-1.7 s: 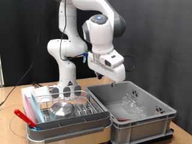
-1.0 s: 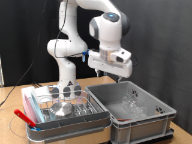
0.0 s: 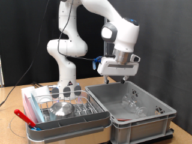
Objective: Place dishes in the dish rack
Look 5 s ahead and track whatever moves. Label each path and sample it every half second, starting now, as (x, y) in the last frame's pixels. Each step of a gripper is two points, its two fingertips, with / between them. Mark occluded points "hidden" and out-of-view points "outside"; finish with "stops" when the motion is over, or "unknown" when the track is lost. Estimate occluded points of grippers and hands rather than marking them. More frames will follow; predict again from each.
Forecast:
gripper: (122, 80)/(106, 80) (123, 83)/(108, 83) (124, 83)/(117, 87) (125, 84)/(118, 89) (126, 84)/(118, 88) (126, 90)/(121, 95) (126, 101)/(123, 107) (123, 109)/(120, 117) (122, 116)/(120, 124) (122, 116)/(120, 125) (121, 119)/(121, 123)

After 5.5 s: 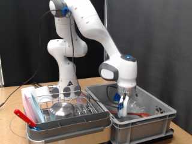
brown wooden spoon: (130, 114) (127, 102) (125, 91) (126, 83) (126, 73) (125, 66) (126, 58) (125, 58) (126, 57) (122, 58) (114, 62)
gripper: (123, 118)/(123, 119) (126, 109)/(125, 110) (123, 97)/(122, 98) (118, 85)/(117, 86) (125, 74)/(124, 75) (123, 67)/(121, 68) (121, 60)/(119, 61) (127, 54)/(125, 54) (126, 57)/(124, 57) (126, 57)/(125, 57) (121, 58)/(119, 58)

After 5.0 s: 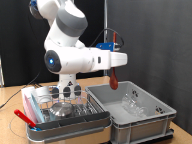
brown wooden spoon: (114, 62) (110, 65) (106, 68) (102, 73) (97, 83) (96, 91) (97, 97) (98, 102) (101, 106) (103, 110) (105, 114)
gripper: (121, 58)/(119, 58) (114, 60)/(113, 60) (118, 66)/(116, 66) (110, 68)/(109, 68) (101, 76)/(100, 75) (98, 86)/(97, 85) (98, 93)/(97, 92) (99, 99)/(98, 98) (101, 104)/(100, 103) (105, 108)/(100, 103) (109, 111)/(99, 102)

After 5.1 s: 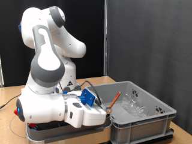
gripper: (109, 111)/(99, 102) (112, 106)/(101, 98) (127, 83)/(111, 80) (127, 77)/(110, 76) (129, 68)/(110, 70) (126, 67)/(106, 68) (128, 63)/(110, 66) (127, 64)/(109, 64) (123, 70)/(107, 70) (127, 72)/(111, 72) (128, 77)/(113, 76)

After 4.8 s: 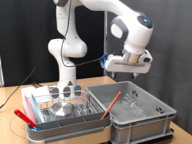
gripper: (129, 77)/(114, 77) (136, 77)/(119, 76) (140, 73)/(124, 72) (148, 76)/(135, 72) (150, 76)/(141, 71) (142, 78)/(140, 70) (141, 78)/(146, 68) (136, 79)/(145, 68) (129, 80)/(143, 71) (125, 83)/(140, 74) (122, 83)/(137, 75)

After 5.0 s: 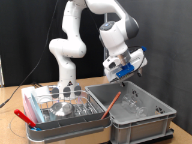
clear wine glass: (133, 106) (133, 106) (133, 106) (133, 106) (133, 106) (133, 106) (133, 106) (133, 106) (132, 106) (131, 105) (129, 105)
gripper: (122, 83)/(137, 75) (125, 85)/(139, 77) (123, 90)/(137, 83) (122, 99)/(136, 92) (124, 106)/(138, 98) (127, 112)/(141, 105) (130, 115)/(143, 109) (130, 116)/(143, 109) (128, 114)/(142, 109) (129, 109)/(142, 104) (126, 108)/(139, 103)

